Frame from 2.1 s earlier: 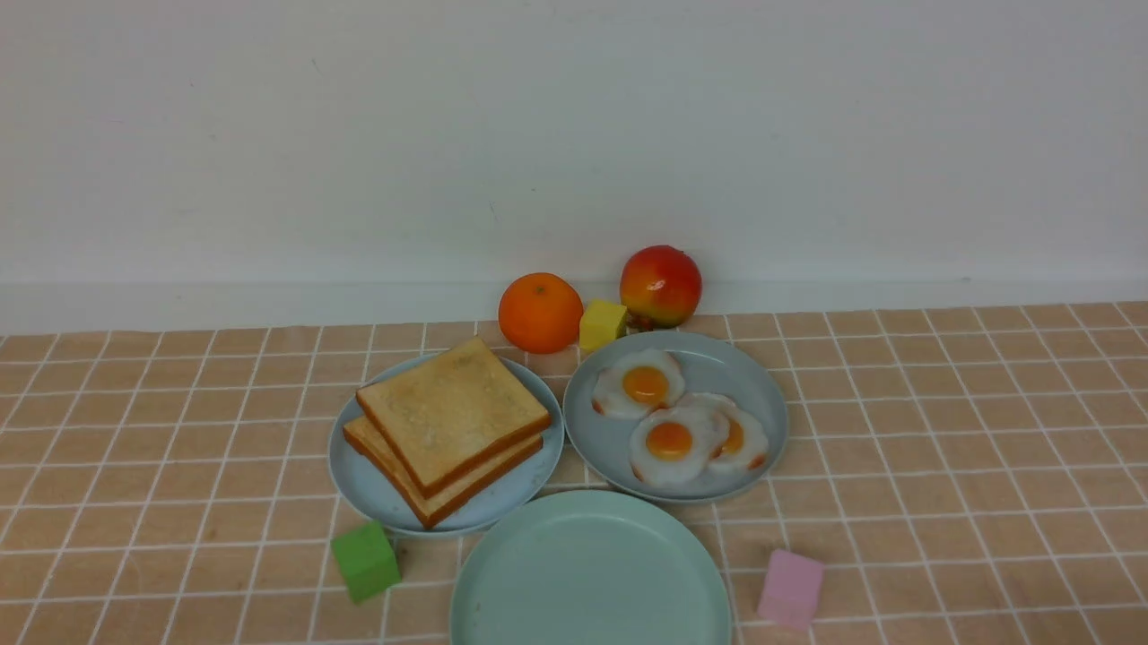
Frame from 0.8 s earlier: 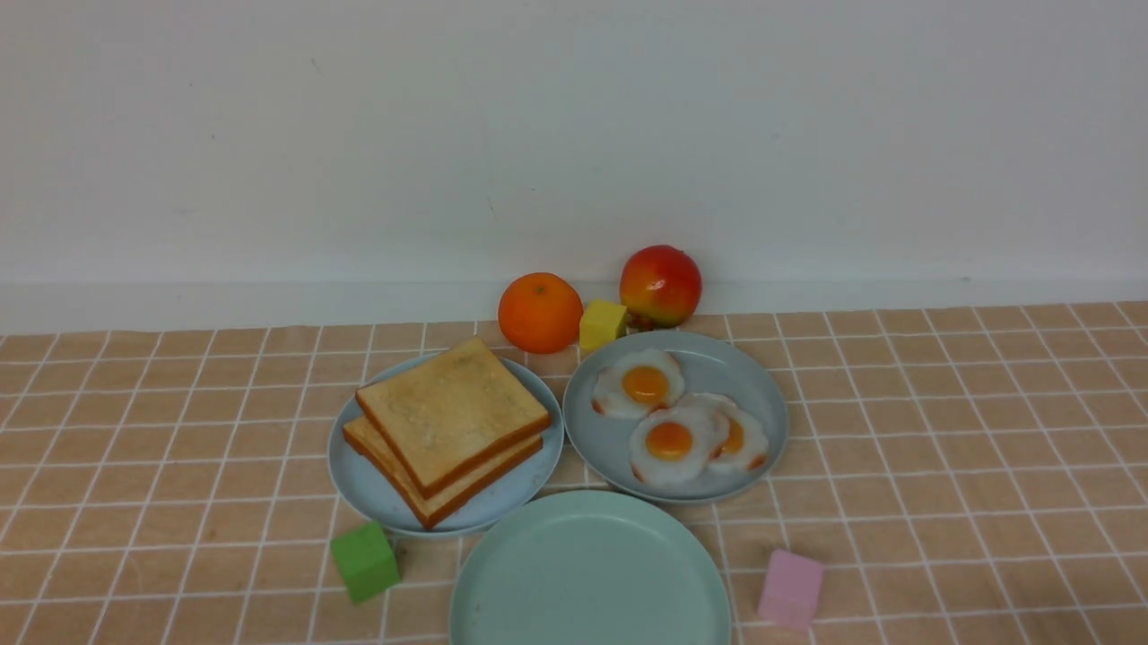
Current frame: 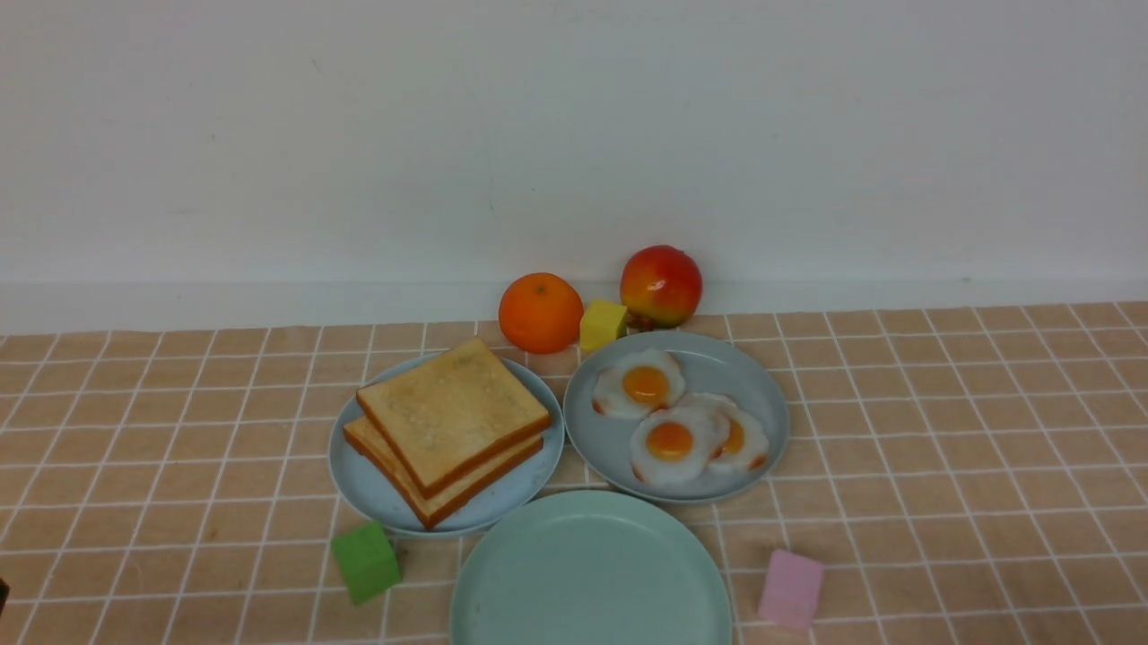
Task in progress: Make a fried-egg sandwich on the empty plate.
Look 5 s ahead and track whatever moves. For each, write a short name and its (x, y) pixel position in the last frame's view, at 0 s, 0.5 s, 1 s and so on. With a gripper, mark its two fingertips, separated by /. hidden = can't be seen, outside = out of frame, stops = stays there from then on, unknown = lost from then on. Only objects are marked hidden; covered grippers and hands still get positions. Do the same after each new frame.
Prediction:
toast slice: (452, 414) (452, 414) (452, 414) (452, 414) (452, 414) (453, 414) (460, 403) (452, 342) (597, 597) (587, 598) (587, 598)
robot's left gripper: outside outside outside outside (199, 468)/(236, 444) (354, 411)/(393, 384) (382, 409)/(398, 396) (370, 290)/(381, 286) (529, 549)/(542, 548) (468, 507)/(531, 513) (521, 510)/(559, 526)
robot's right gripper: outside outside outside outside (1014, 431)/(1053, 432) (924, 424)/(954, 425) (926, 425)/(957, 426) (926, 425)/(957, 426) (930, 427)/(963, 427) (839, 387)/(898, 392) (724, 402)/(775, 414)

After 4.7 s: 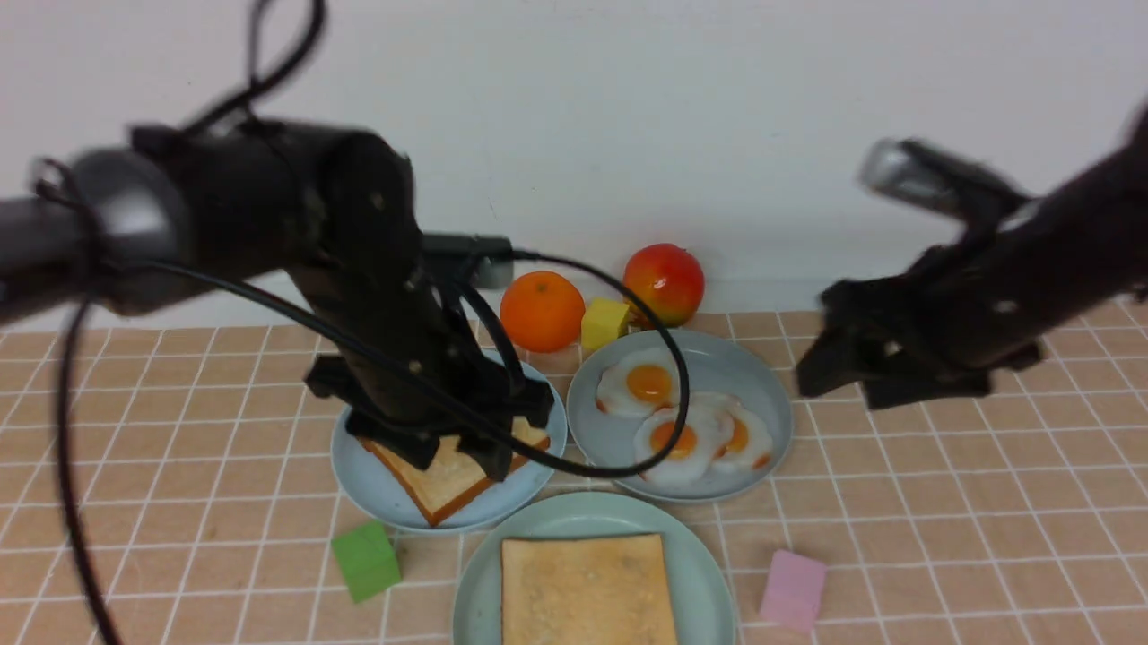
fried egg: (680, 443) (680, 443) (678, 443) (673, 447) (669, 450) (669, 450) (668, 445) (689, 406) (587, 528) (550, 598) (547, 607)
robot's left gripper: (440, 459)/(506, 470) (516, 500)/(528, 506) (514, 501)/(514, 501) (513, 501)/(513, 501) (511, 504)/(511, 504) (517, 523)/(517, 523) (518, 524)/(518, 524) (512, 494)/(514, 495) (383, 389)/(385, 389) (363, 419)/(387, 413) (395, 363)/(450, 365)
robot's right gripper: (801, 383)/(862, 394) (709, 403)/(758, 415) (697, 424)/(739, 437) (716, 430)/(718, 430) (727, 423)/(733, 425) (680, 434)/(731, 455) (700, 454)/(711, 460) (745, 373)/(751, 373) (624, 508)/(629, 507) (577, 563)/(608, 552) (721, 560)/(778, 529)

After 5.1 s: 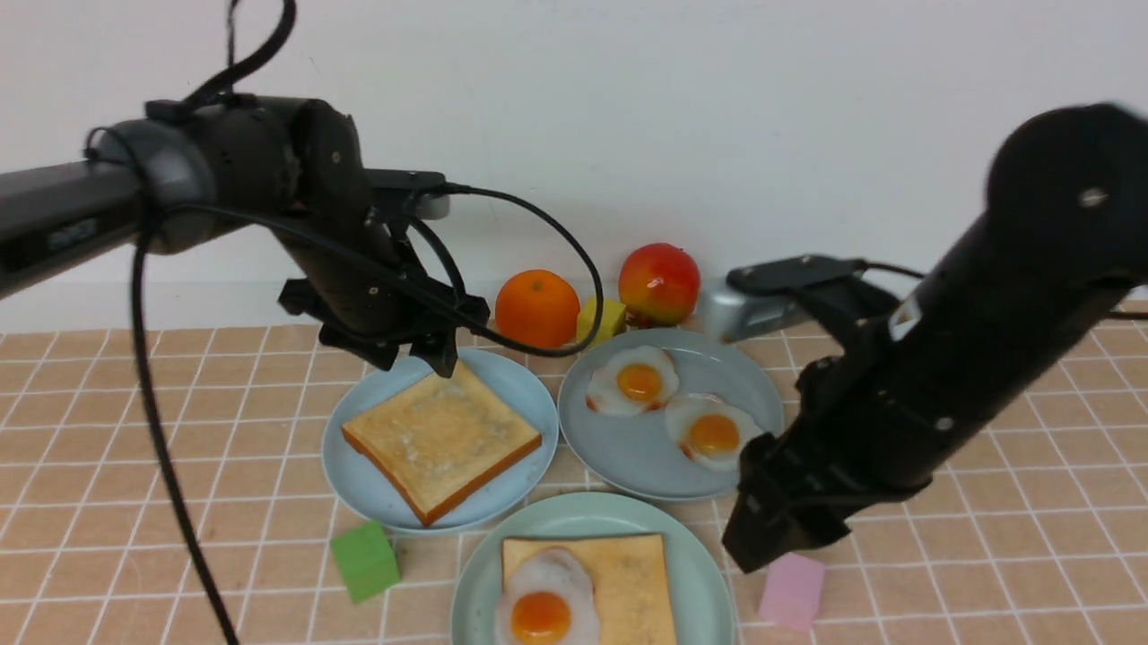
toast slice: (443, 439) (447, 426) (450, 414) (497, 460) (572, 545) (585, 577) stops
robot's left gripper: (398, 360)/(451, 366) (401, 390)/(447, 404) (421, 395)/(422, 395) (445, 309)/(445, 309) (499, 493)/(499, 493) (498, 550)/(521, 535) (413, 469)/(471, 445) outside outside outside outside
robot's right gripper: (736, 554)/(792, 522) (754, 549)/(809, 516) (757, 548)/(807, 518) (770, 556)/(810, 531) (807, 568)/(851, 544) (828, 530)/(876, 507) (1093, 568)/(1102, 561) outside outside stops

